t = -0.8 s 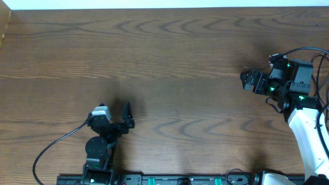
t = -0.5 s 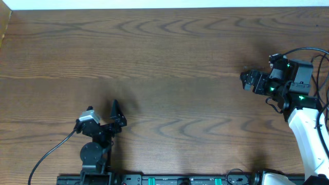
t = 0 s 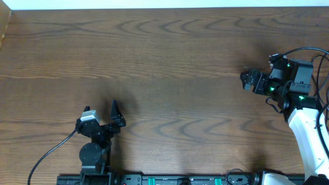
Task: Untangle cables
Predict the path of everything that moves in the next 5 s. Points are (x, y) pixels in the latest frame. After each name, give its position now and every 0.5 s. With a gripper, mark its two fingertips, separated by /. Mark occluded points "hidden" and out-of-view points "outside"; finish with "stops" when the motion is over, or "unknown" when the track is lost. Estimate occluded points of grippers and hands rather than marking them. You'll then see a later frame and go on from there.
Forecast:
robot's right gripper: (242, 74)/(264, 79) (242, 74)/(264, 79) (242, 74)/(264, 79) (242, 74)/(264, 79) (245, 71)/(268, 75) (258, 73)/(286, 76) (252, 94)/(279, 93) (248, 102)/(275, 103) (246, 103)/(275, 102) stops

